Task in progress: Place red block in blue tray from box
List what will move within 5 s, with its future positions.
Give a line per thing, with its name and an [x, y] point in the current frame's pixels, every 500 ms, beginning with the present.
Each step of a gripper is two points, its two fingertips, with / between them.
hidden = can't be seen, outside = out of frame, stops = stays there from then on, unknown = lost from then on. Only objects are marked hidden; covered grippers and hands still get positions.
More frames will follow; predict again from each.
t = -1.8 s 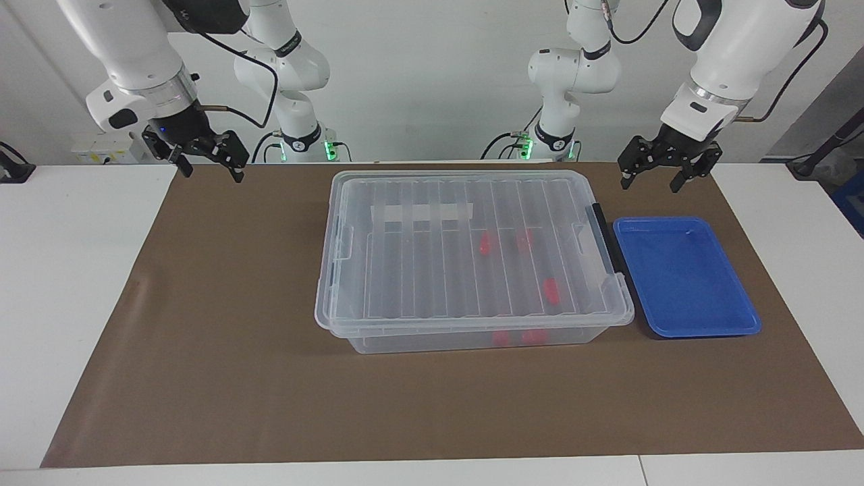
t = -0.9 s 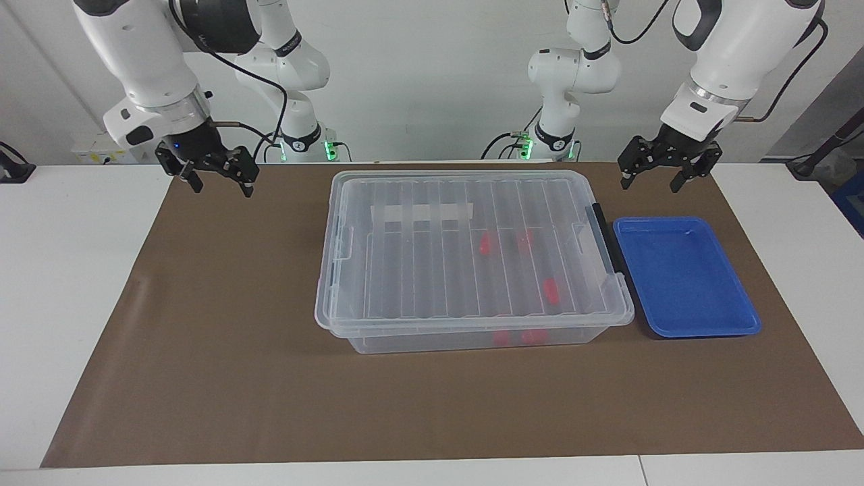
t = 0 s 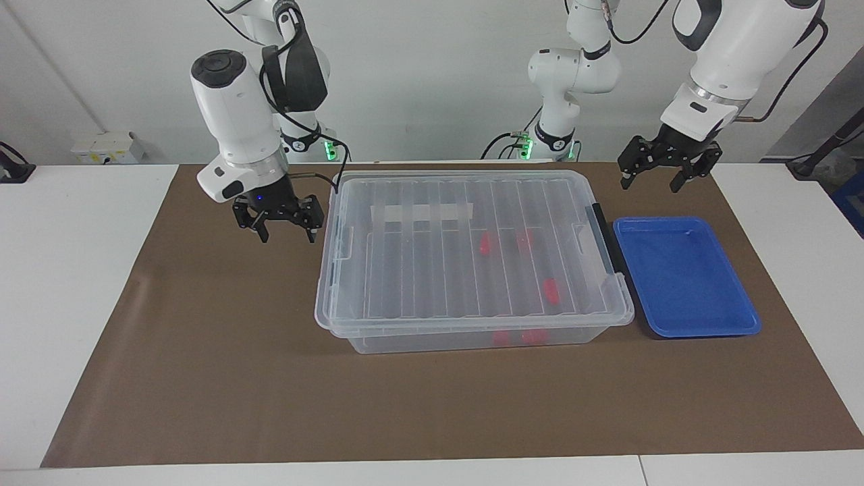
clear plastic lid: [467, 246] [467, 246] [467, 246] [466, 246] [433, 246] [390, 247] [372, 247] [360, 247] stops
robot's left gripper: [628, 185]/[674, 187] [634, 189]/[681, 188] [627, 194]/[672, 191] [614, 202]/[657, 196] [610, 209]/[652, 203] [597, 228]/[639, 222] [568, 260]/[605, 251] [555, 267]/[588, 254] [545, 274]/[578, 264] [541, 284]/[576, 277] [537, 290]/[573, 285]
robot's right gripper: [267, 238]/[311, 239] [290, 253]/[332, 252] [292, 253]/[333, 252] [290, 253]/[330, 253] [262, 252]/[302, 253] [213, 250]/[254, 249] [196, 247]/[237, 248] [182, 246]/[223, 245] [181, 244]/[224, 243] [207, 226]/[252, 227] [200, 192]/[249, 195]

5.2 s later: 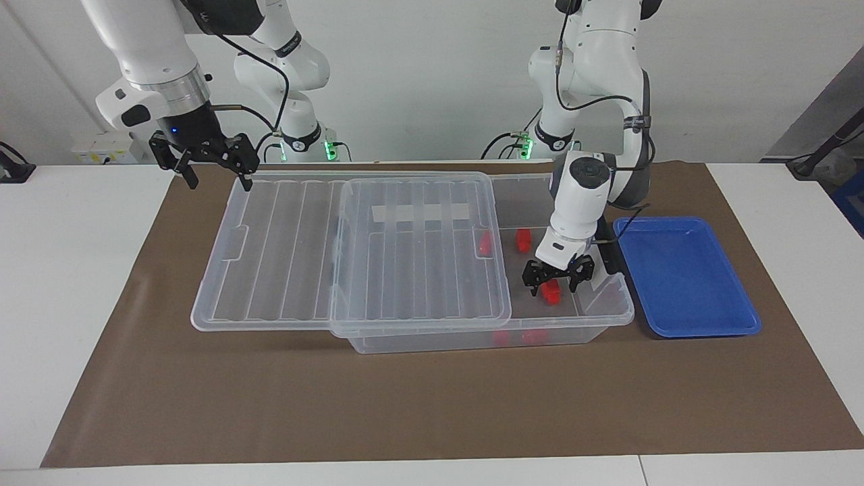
red block: [551, 290] [551, 290] [551, 291] [552, 292] [553, 293] [553, 293] [553, 293] [554, 292] [556, 288] [563, 275] [578, 248]
robot's left gripper: [536, 295]/[571, 291] [536, 295]/[573, 293] [537, 298]/[573, 297] [538, 299]/[572, 297] [545, 301]/[563, 300] [548, 301]/[561, 301] [548, 301]/[561, 301] [547, 301]/[561, 301] [550, 299]/[563, 298] [557, 284]/[572, 283] [572, 254]/[587, 253]

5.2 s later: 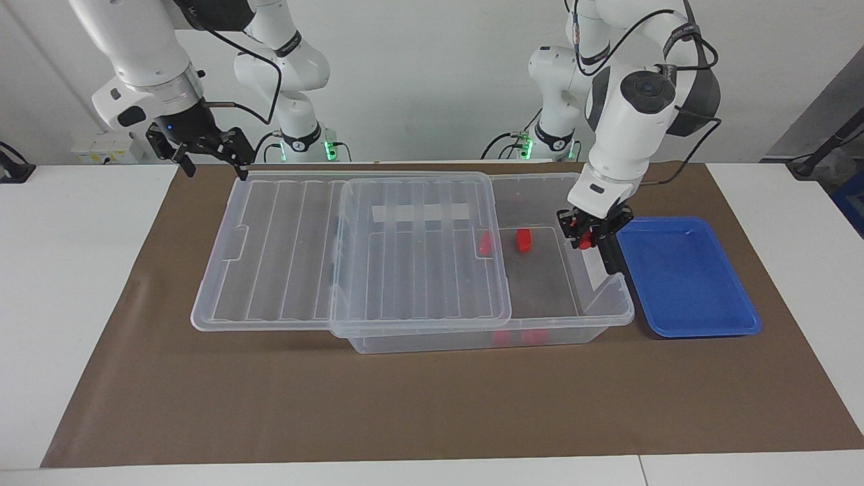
clear plastic lid: [356, 247] [356, 247] [356, 247] [356, 247] [356, 247] [356, 247] [356, 247] [360, 247] [382, 246] [415, 246] [441, 246]
red block: [583, 239] [647, 219] [704, 221] [728, 240] [715, 264] [695, 277] [682, 283] [679, 285] stops
robot's left gripper: [577, 245]/[592, 244] [638, 223]/[654, 222] [708, 220]/[725, 221] [720, 247]/[737, 248] [709, 269]/[724, 269] [691, 281]/[705, 281] [681, 289]/[694, 289] [679, 291]/[692, 290] [673, 294]/[686, 293] [673, 294]/[686, 294] [662, 293]/[695, 291]
robot's right gripper: [194, 173]/[243, 176] [194, 173]/[243, 176] [194, 173]/[243, 176] [194, 173]/[243, 176] [186, 184]/[234, 189] [181, 212]/[201, 215] [181, 238]/[182, 238] [197, 254]/[198, 254] [238, 253]/[238, 253] [269, 246]/[270, 246] [296, 241]/[297, 241]

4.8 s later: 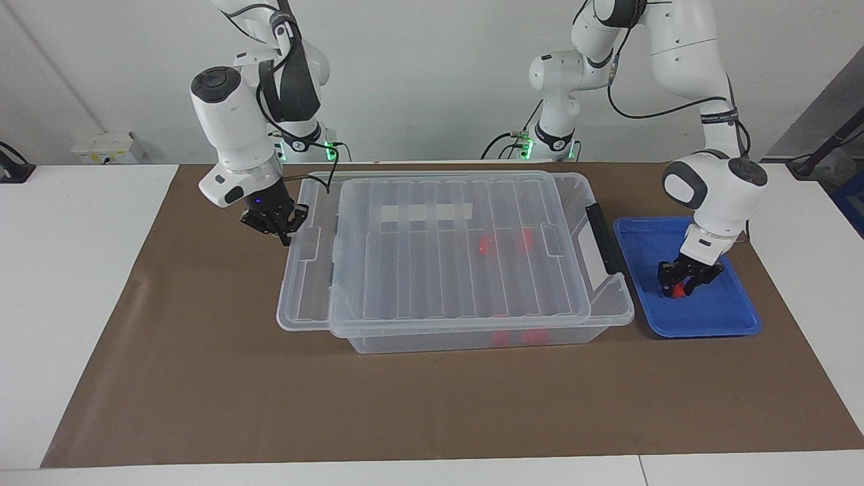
clear plastic lid: [431, 246] [451, 246] [464, 246] stops
robot's left gripper: [669, 294]/[689, 293] [662, 292]/[697, 290] [659, 286]/[695, 285] [667, 243]/[705, 246] [652, 187]/[693, 185] [634, 182]/[675, 178] [611, 179]/[652, 174] [607, 196]/[647, 191] [610, 192]/[651, 187] [613, 187]/[655, 181] [618, 187]/[659, 181]
robot's right gripper: [288, 243]/[288, 242] [309, 238]/[310, 238] [321, 235]/[321, 235] [322, 234]/[323, 234] [270, 228]/[280, 229] [212, 198]/[255, 203] [197, 167]/[245, 173] [201, 171]/[249, 176] stops

